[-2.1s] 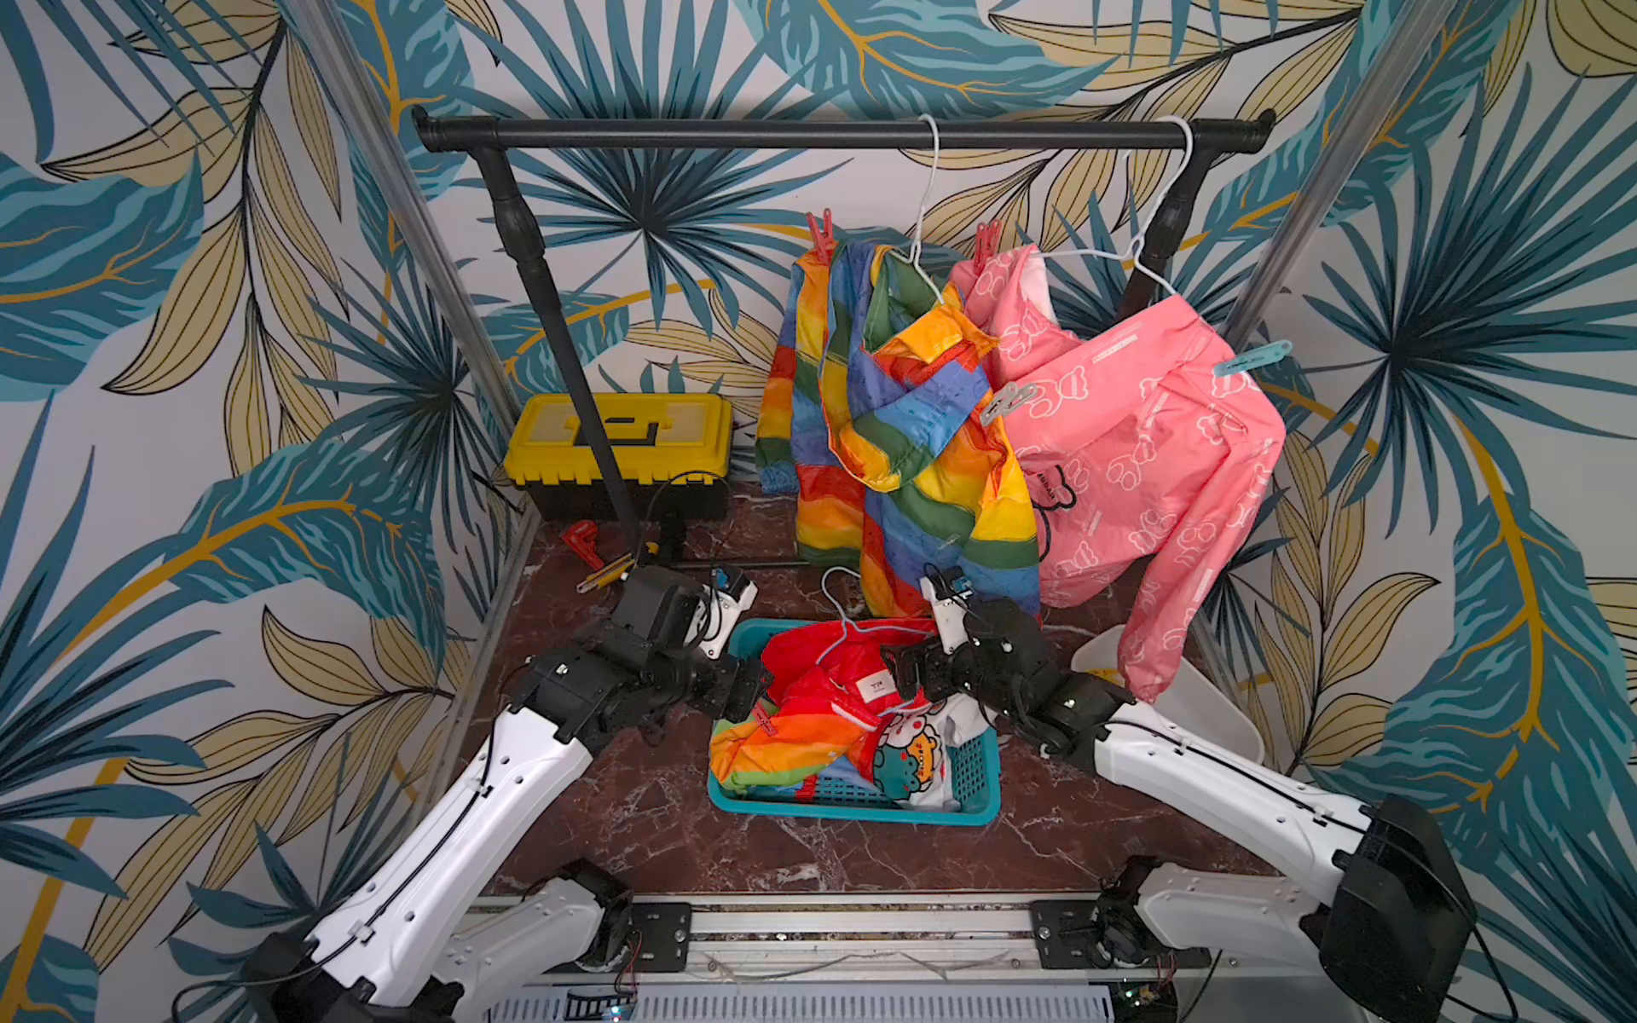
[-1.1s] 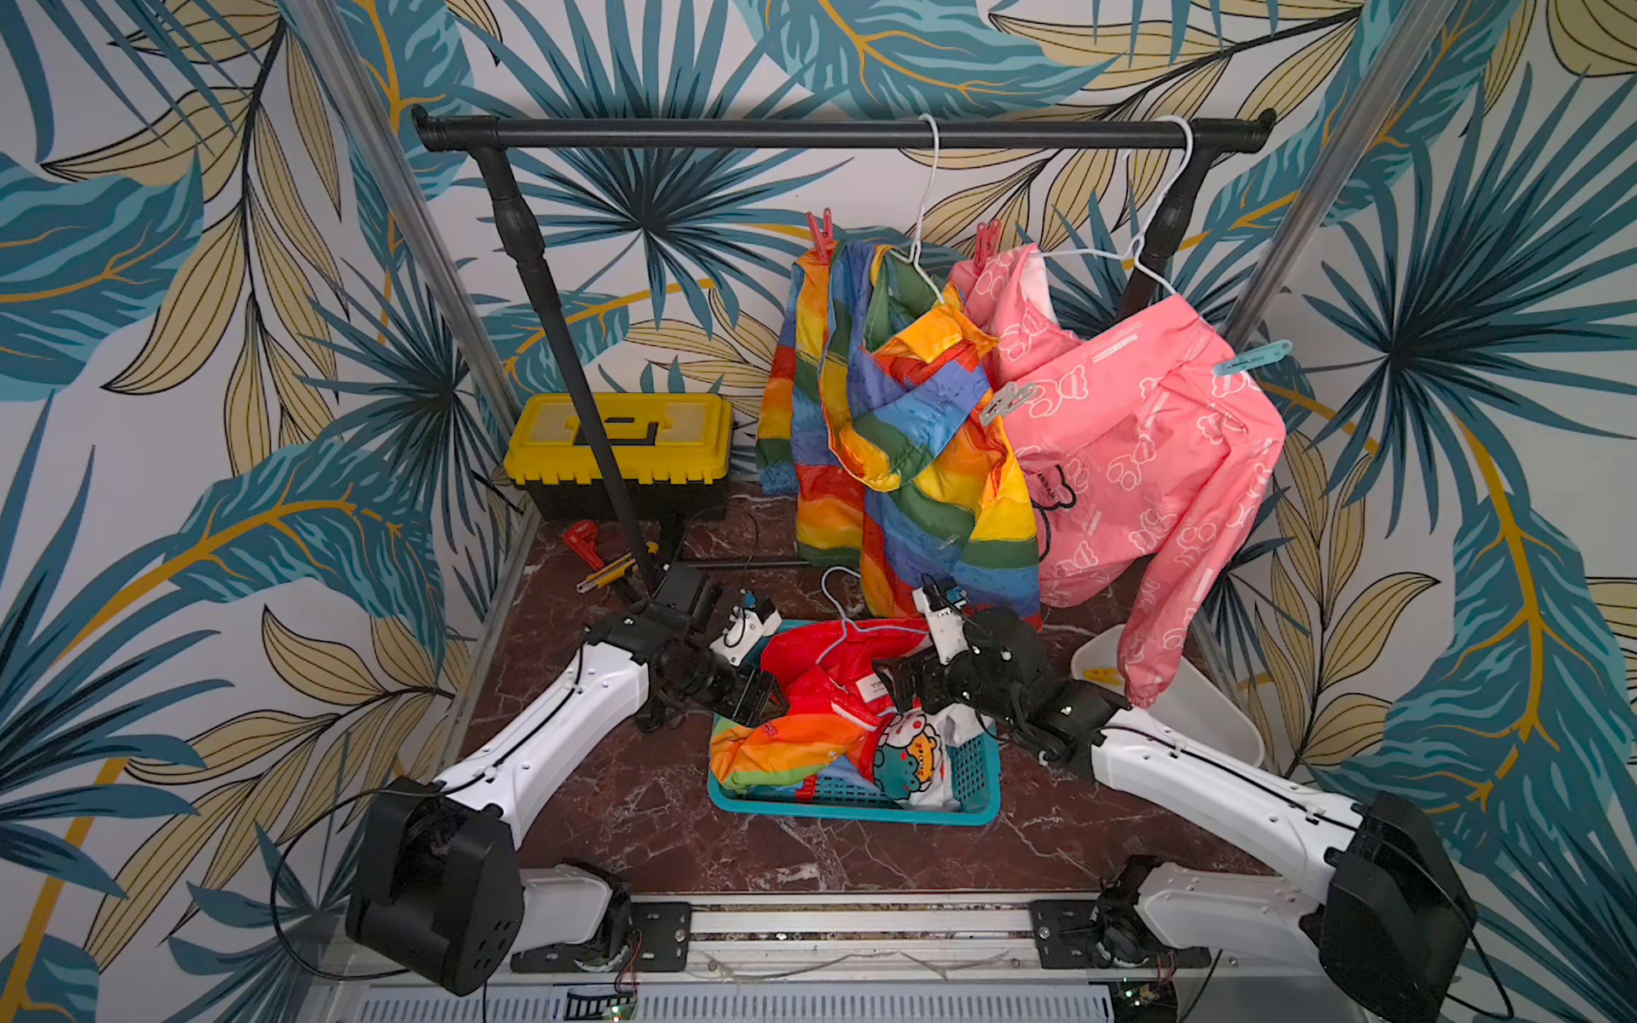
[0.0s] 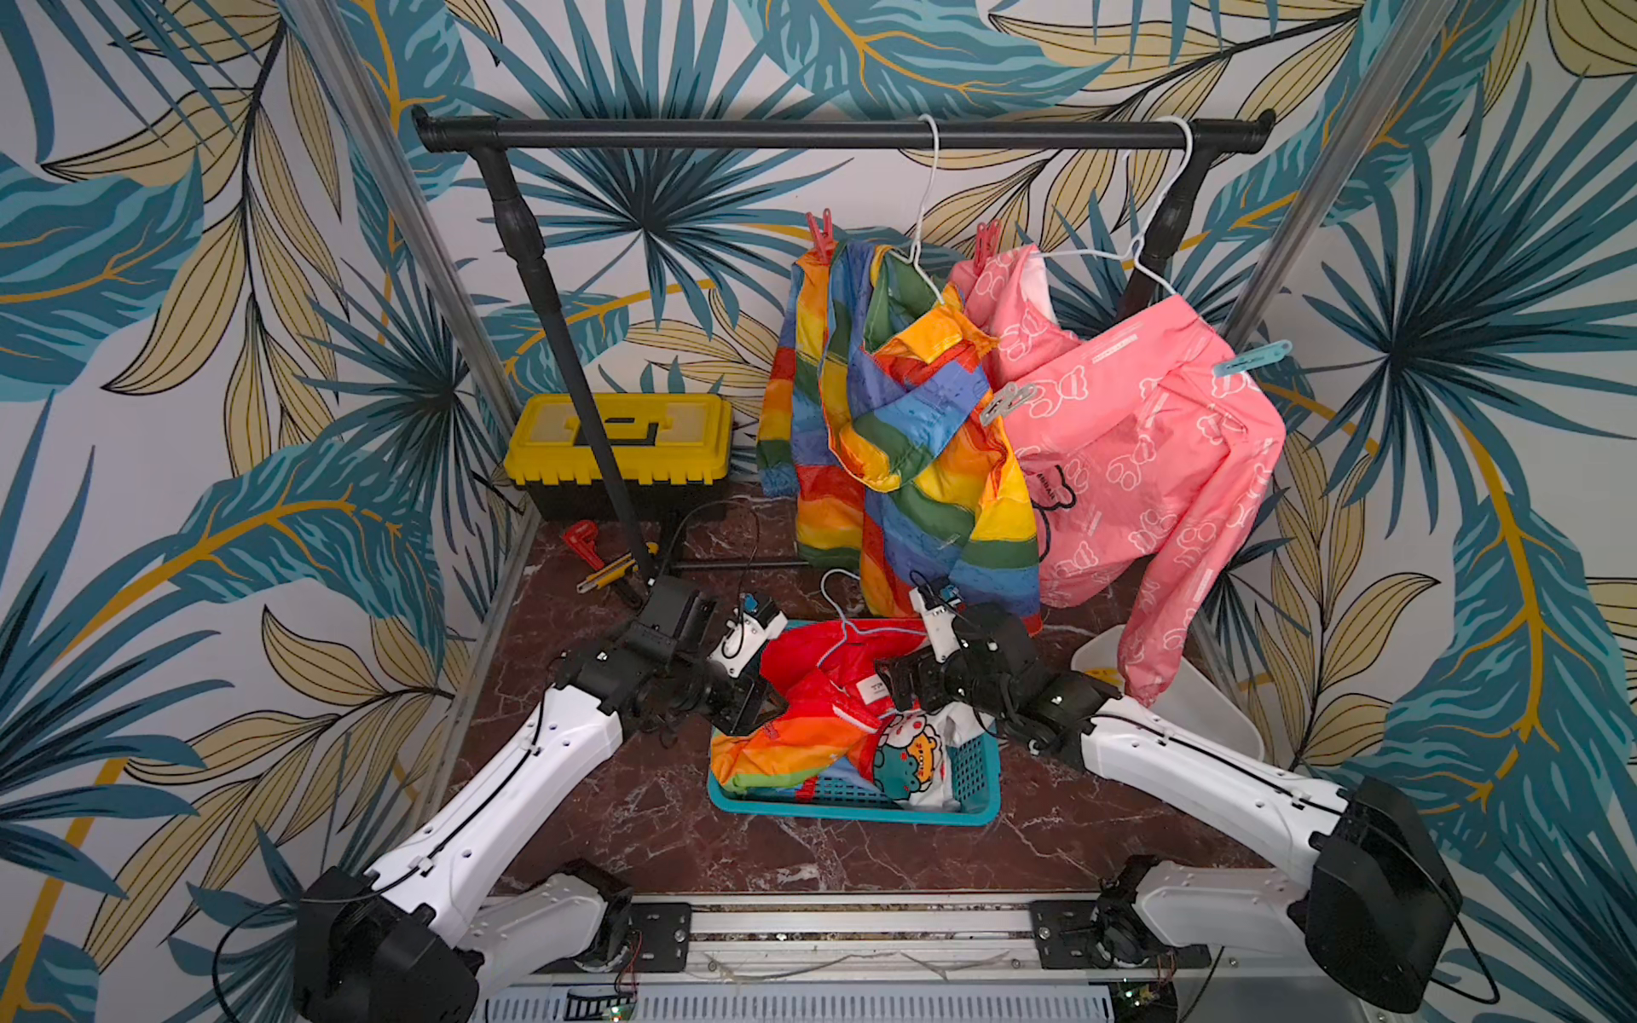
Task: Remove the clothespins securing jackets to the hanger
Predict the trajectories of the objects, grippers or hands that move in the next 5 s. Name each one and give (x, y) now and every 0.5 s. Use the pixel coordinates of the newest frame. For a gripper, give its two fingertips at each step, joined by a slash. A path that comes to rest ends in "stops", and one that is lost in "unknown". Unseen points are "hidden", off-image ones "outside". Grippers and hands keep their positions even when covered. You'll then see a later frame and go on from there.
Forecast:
teal plastic basket: (854, 724) (854, 724) (854, 724) (854, 724) (862, 723) (887, 717) stops
red cartoon-print jacket: (847, 714) (847, 714) (851, 713) (858, 711) (875, 708) (898, 704) stops
light blue wire hanger: (852, 650) (852, 650) (852, 652) (854, 654) (870, 659) (895, 656) stops
robot's left gripper: (763, 692)/(786, 708) (760, 705)/(787, 725) (789, 727)/(805, 744) (777, 716)/(798, 736) (767, 705)/(803, 738) (805, 709)/(837, 741) (822, 716)/(847, 741) (820, 726)/(840, 747) (821, 729)/(842, 751) (832, 733)/(839, 740) (821, 712)/(824, 716)
robot's right gripper: (877, 665)/(932, 641) (889, 658)/(947, 635) (854, 679)/(910, 650) (822, 718)/(859, 695) (883, 727)/(885, 726) (905, 720)/(906, 719) (909, 713)/(911, 712) (913, 716)/(915, 715) (913, 714)/(915, 713) (912, 713)/(914, 712) (901, 700)/(950, 682)

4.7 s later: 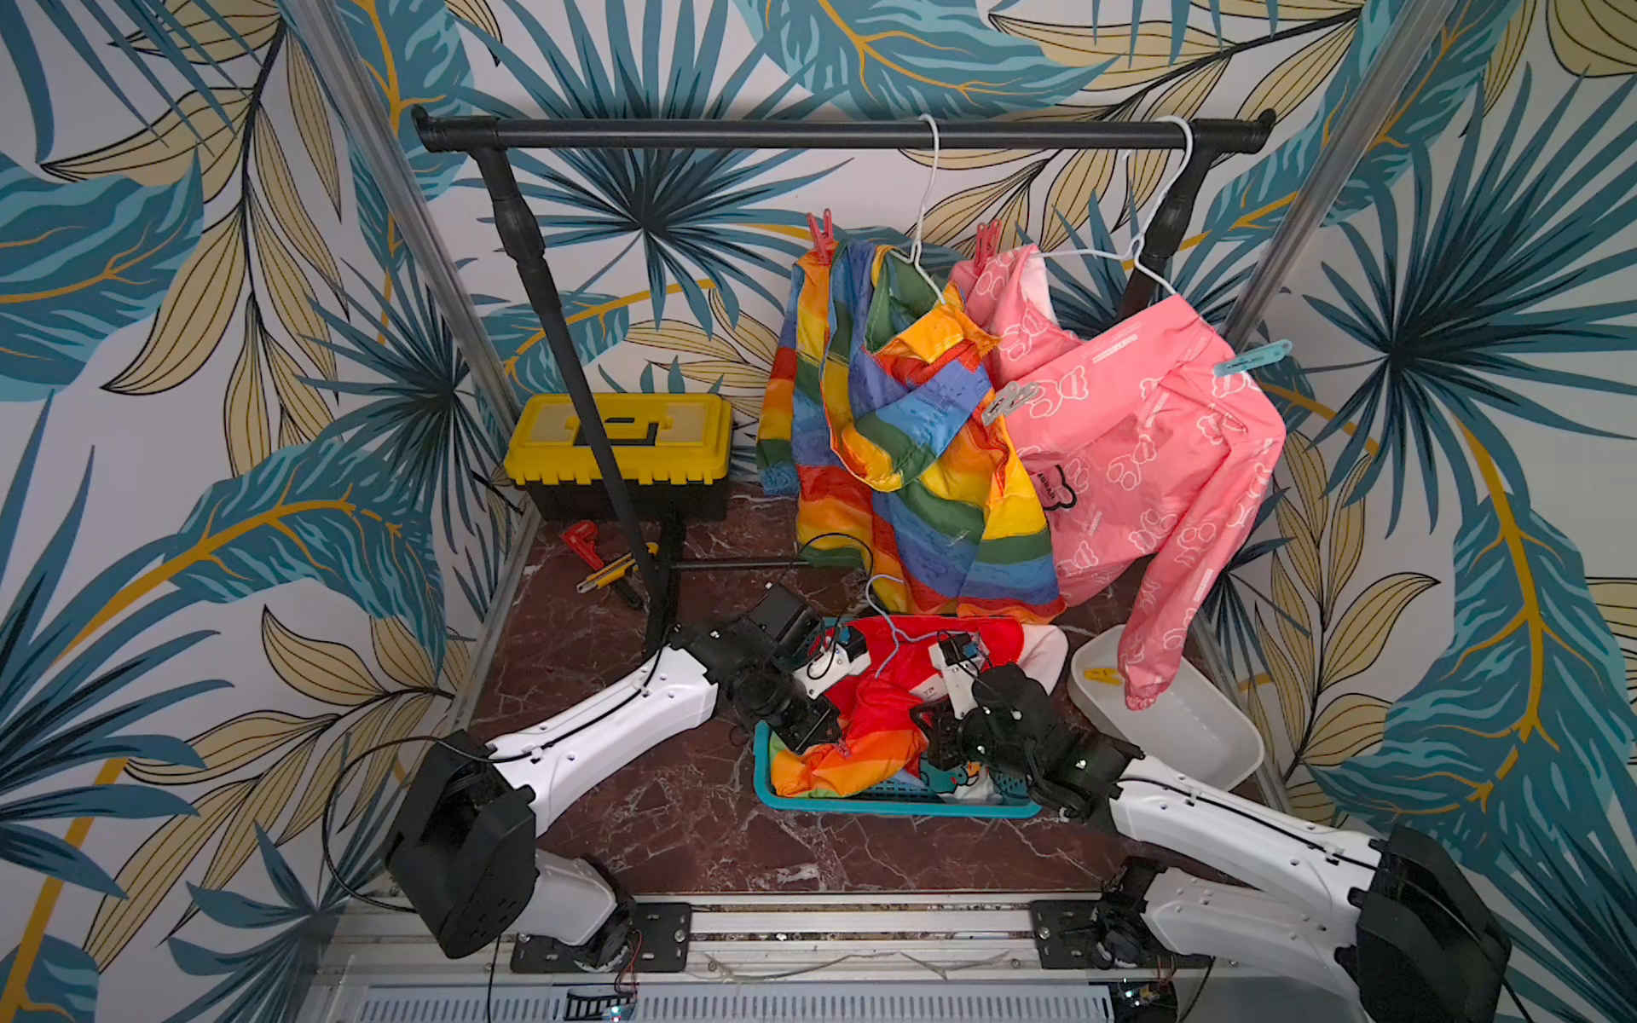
pink clothespin: hidden hidden hidden hidden hidden (821, 690) (844, 684) (847, 683) (947, 667) (1061, 650) hidden
robot's left gripper: (834, 734)/(838, 738) (810, 703)/(814, 706) (801, 704)/(805, 707) (816, 711)/(819, 713) (802, 689)/(805, 691) (824, 672)/(827, 674) (850, 674)/(853, 676) (855, 674)/(858, 676) (828, 657)/(864, 669) (794, 651)/(838, 657) (813, 653)/(861, 665)
robot's right gripper: (912, 712)/(914, 711) (901, 698)/(950, 678) (855, 724)/(906, 695) (857, 752)/(907, 737) (856, 756)/(907, 748) (867, 729)/(908, 699) (851, 711)/(879, 684) (852, 695)/(858, 689) (866, 693)/(873, 687) (1096, 673)/(1106, 677) (1151, 713)/(1157, 721)

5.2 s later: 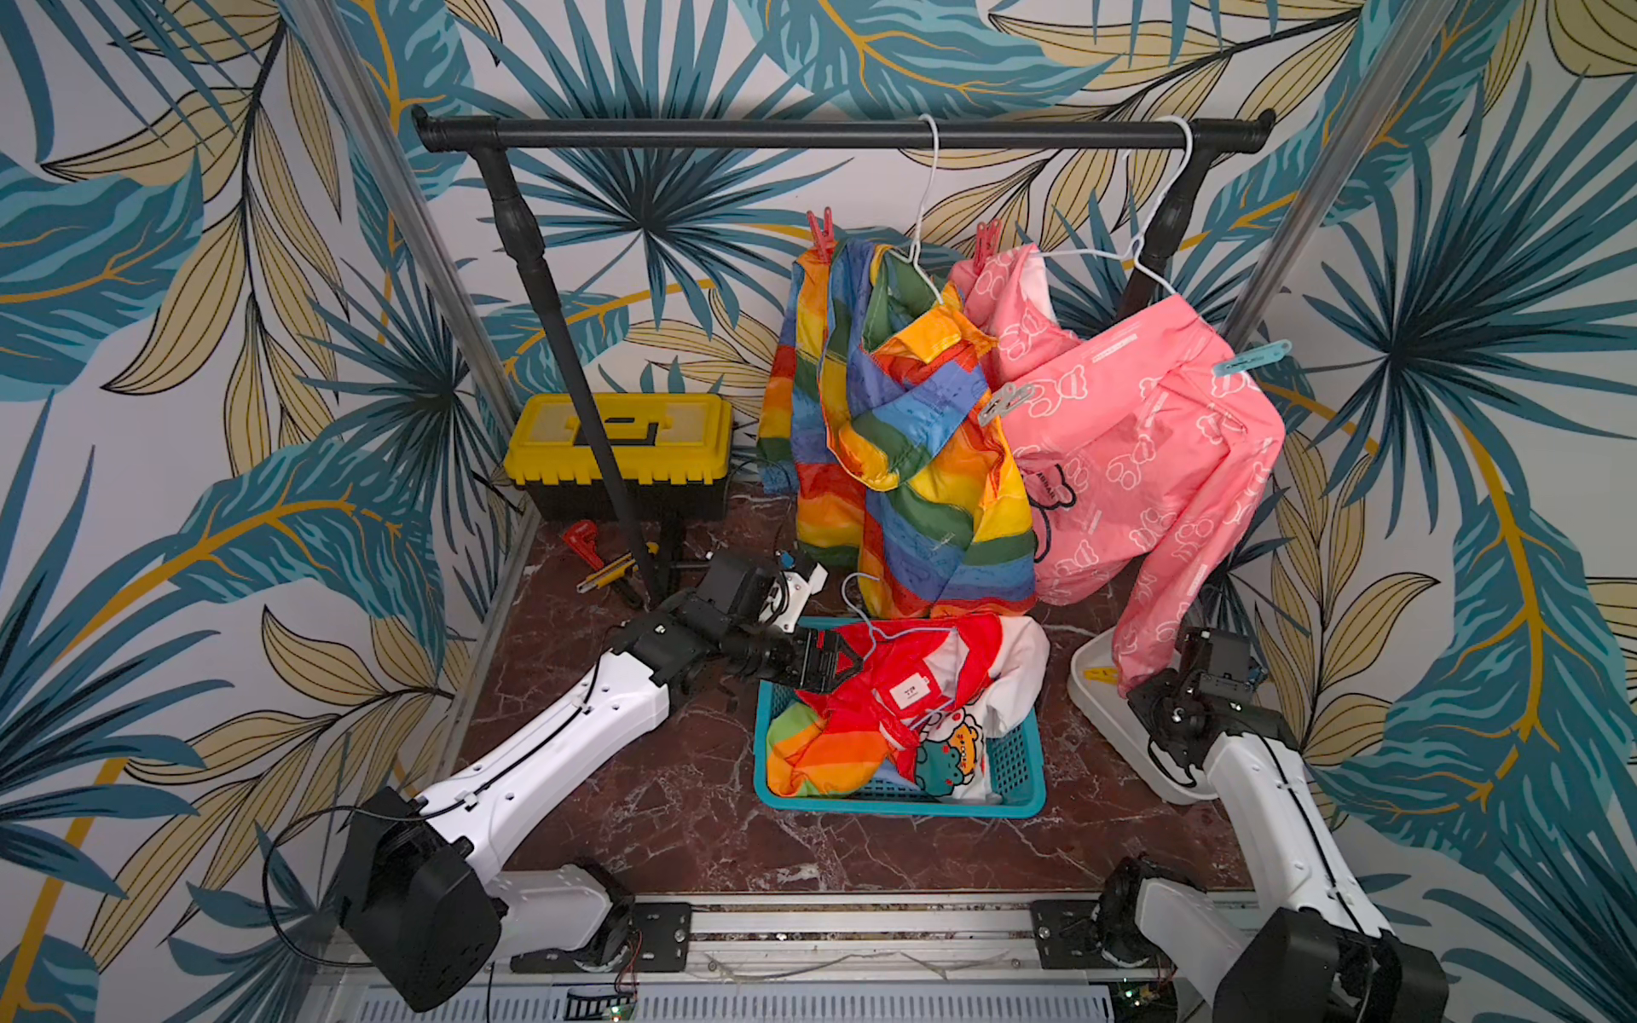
teal plastic basket: (898, 716) (898, 716) (898, 716) (898, 716) (897, 717) (889, 728) (867, 760) stops
red cartoon-print jacket: (903, 703) (903, 703) (903, 703) (904, 703) (903, 704) (888, 715) (864, 747) stops
light blue wire hanger: (893, 650) (893, 650) (893, 650) (895, 650) (896, 650) (879, 659) (859, 682) stops
robot's left gripper: (812, 653)/(861, 664) (819, 651)/(861, 658) (854, 626)/(886, 627) (876, 638)/(891, 639) (891, 637)/(893, 637) (851, 662)/(853, 662) (836, 672)/(838, 673) (837, 669)/(839, 670) (838, 670)/(840, 671) (829, 676)/(831, 677) (822, 691)/(824, 692)
robot's right gripper: (1149, 708)/(1158, 718) (1146, 685)/(1162, 706) (1106, 716)/(1119, 727) (1071, 690)/(1083, 699) (1027, 666)/(1049, 676) (949, 650)/(999, 653) (907, 659)/(962, 654) (909, 673)/(959, 668) (942, 660)/(944, 660) (977, 632)/(978, 632) (982, 623)/(983, 623)

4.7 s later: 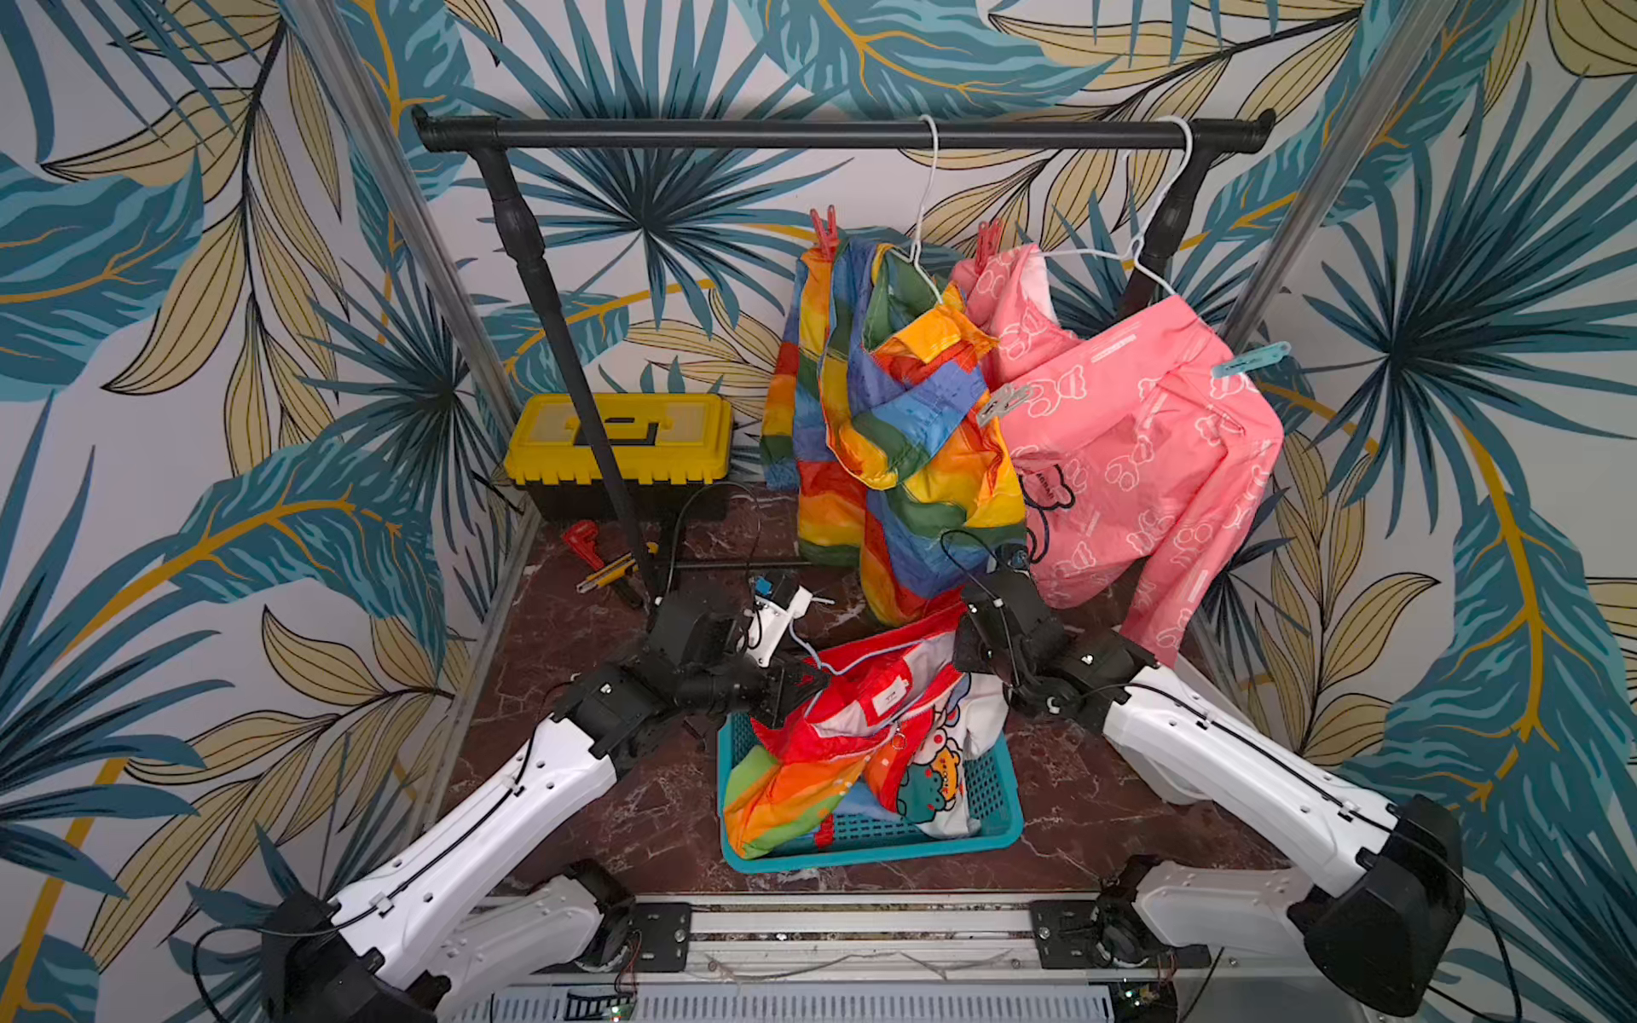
red cartoon-print jacket: (867, 734) (871, 736) (875, 738) (876, 738) (871, 740) (859, 749) (846, 754) stops
light blue wire hanger: (857, 683) (857, 687) (857, 691) (853, 692) (842, 669) (824, 605) (763, 555) (661, 534) (683, 503) (704, 471) (711, 463)
robot's left gripper: (825, 680)/(827, 681) (826, 695)/(828, 696) (844, 706)/(846, 707) (832, 711)/(833, 713) (799, 674)/(801, 676) (804, 608)/(806, 610) (695, 603)/(698, 605) (667, 565)/(670, 566) (679, 469)/(681, 468) (679, 470)/(682, 469) (688, 491)/(691, 489)
robot's right gripper: (977, 627)/(979, 627) (980, 620)/(982, 620) (976, 613)/(978, 613) (976, 610)/(978, 610) (965, 613)/(966, 613) (945, 642)/(947, 642) (922, 672)/(924, 672) (892, 686)/(894, 686) (884, 693)/(913, 688) (816, 691)/(878, 651) (742, 657)/(784, 624)

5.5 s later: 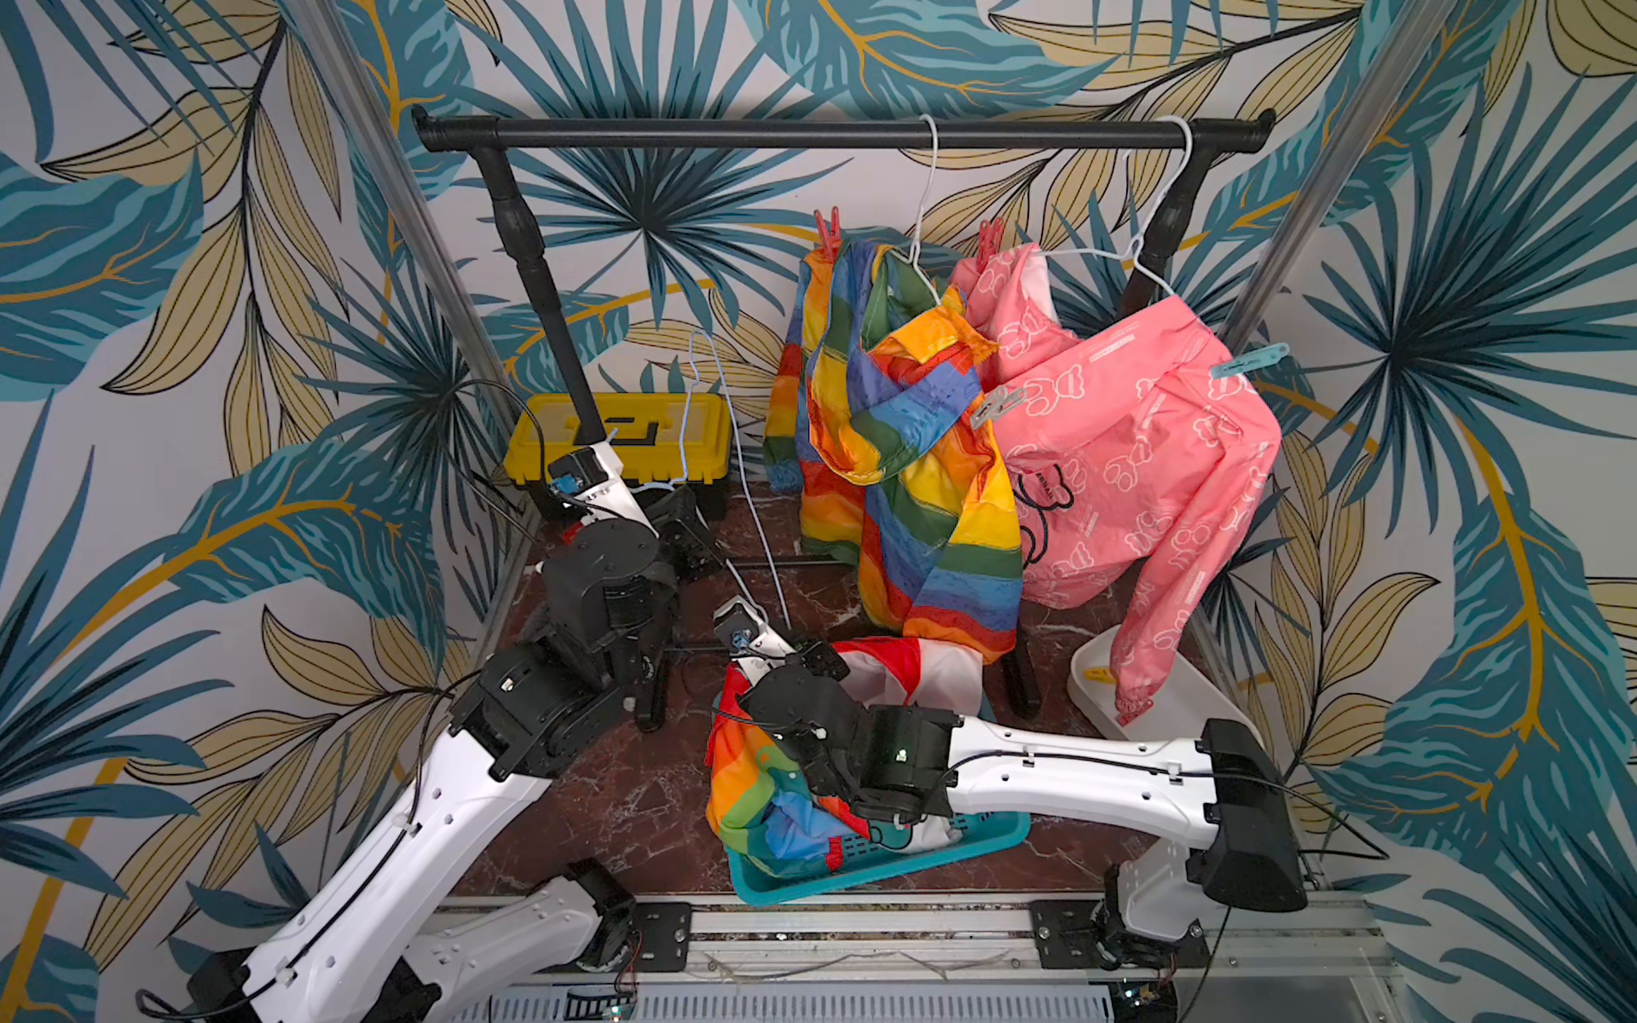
light blue wire hanger: (714, 460) (699, 502) (744, 492) (800, 334) (752, 281) (757, 269) (762, 264) (774, 291) (808, 327) (790, 322) (780, 327)
robot's left gripper: (684, 493)/(686, 492) (674, 495)/(694, 487) (627, 496)/(709, 473) (593, 600)/(675, 613) (639, 629)/(714, 645) (650, 640)/(722, 652) (652, 640)/(724, 652) (671, 670)/(735, 676) (737, 725)/(765, 724) (840, 739)/(851, 741) (829, 739)/(838, 741)
robot's right gripper: (758, 628)/(770, 619) (780, 617)/(782, 616) (826, 605)/(828, 604) (852, 500)/(855, 499) (803, 450)/(805, 449) (799, 427)/(801, 427) (797, 425)/(799, 424) (759, 456)/(826, 440) (854, 513)/(935, 489) (940, 561)/(1021, 542) (952, 564)/(1035, 547)

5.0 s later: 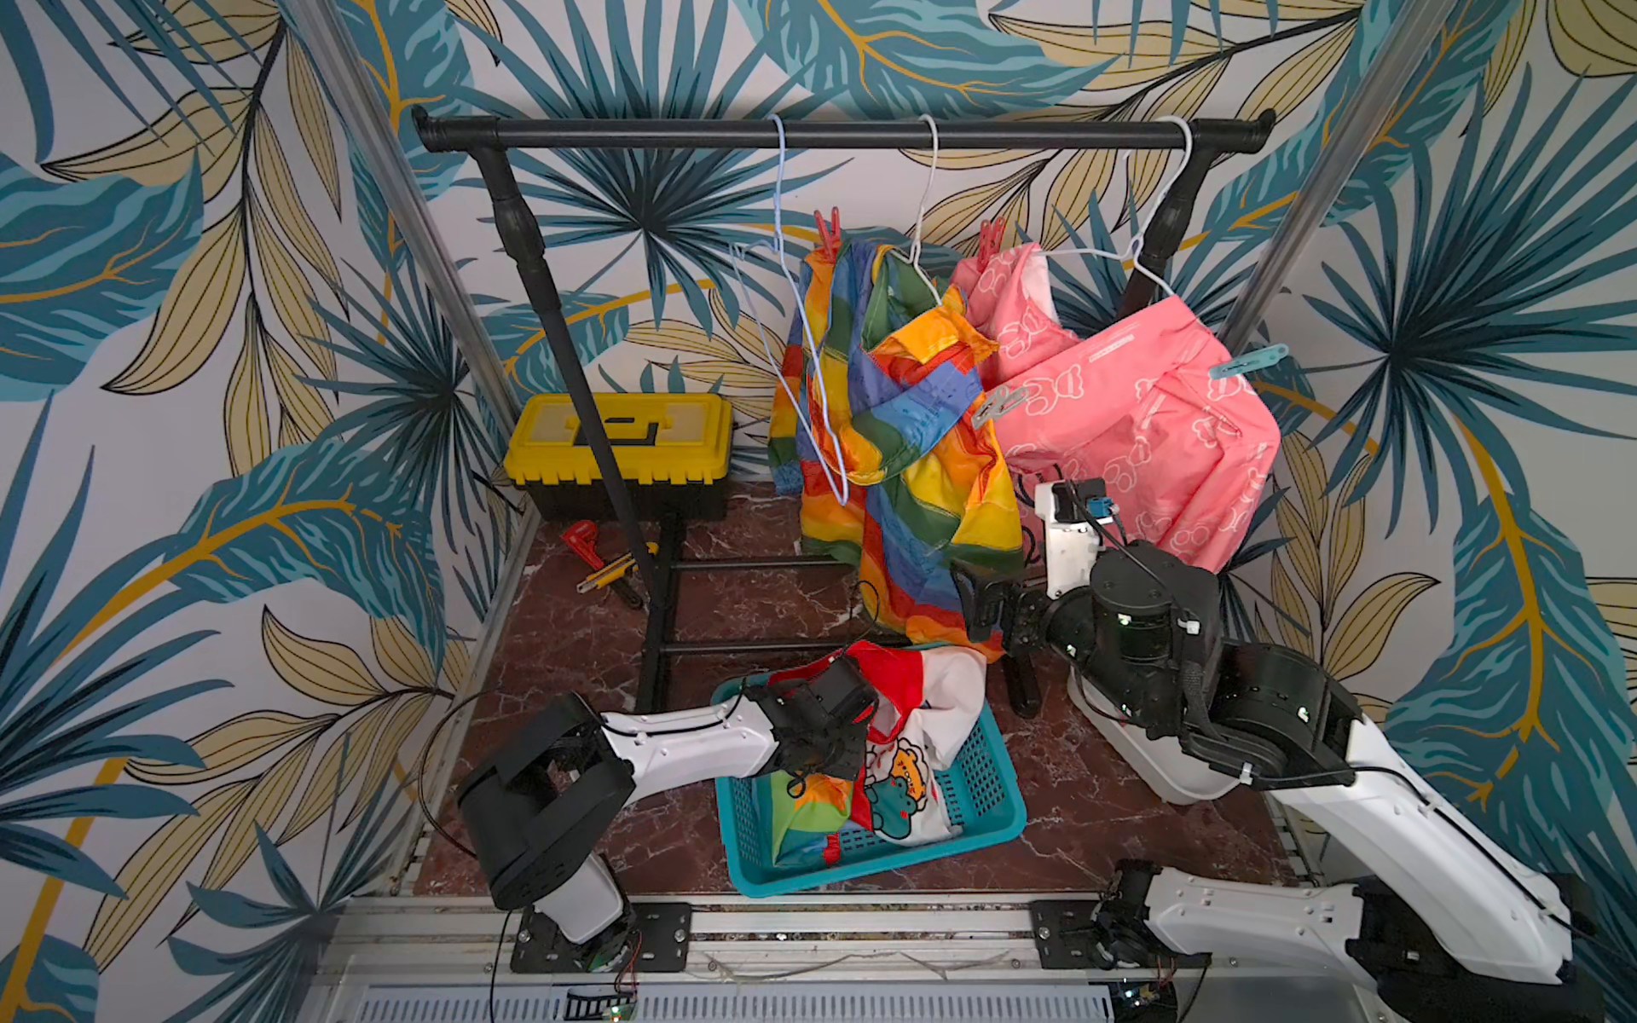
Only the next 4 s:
teal plastic basket: (867, 777) (850, 762) (839, 752) stops
red cartoon-print jacket: (867, 749) (845, 735) (831, 726) stops
rainbow striped jacket: (898, 437) (895, 434) (892, 432) (887, 432) (884, 431) (873, 438) (862, 446) (847, 451) (804, 478)
white wire hanger: (911, 281) (911, 281) (911, 281) (910, 282) (905, 285) (898, 275) (891, 264) (878, 243) (823, 249)
red clothespin: (826, 235) (831, 229) (834, 225) (838, 224) (862, 217) hidden hidden hidden (917, 210)
grey clothespin: (1000, 404) (989, 407) (982, 410) (974, 413) (934, 416) (894, 389) (855, 362) (808, 343) (701, 380)
robot's left gripper: (839, 749)/(848, 751) (798, 703)/(851, 720) (822, 609)/(896, 649) (904, 520)/(989, 552) (894, 446)/(934, 455) (902, 441)/(906, 442) (856, 408)/(860, 409) (827, 350)/(832, 352) (710, 425)/(714, 428)
robot's right gripper: (955, 564)/(1038, 546) (955, 556)/(1040, 541) (1025, 534)/(1114, 532) (964, 521)/(1040, 521) (916, 517)/(982, 515) (916, 503)/(981, 501) (933, 504)/(999, 502) (926, 506)/(991, 503) (890, 576)/(956, 549)

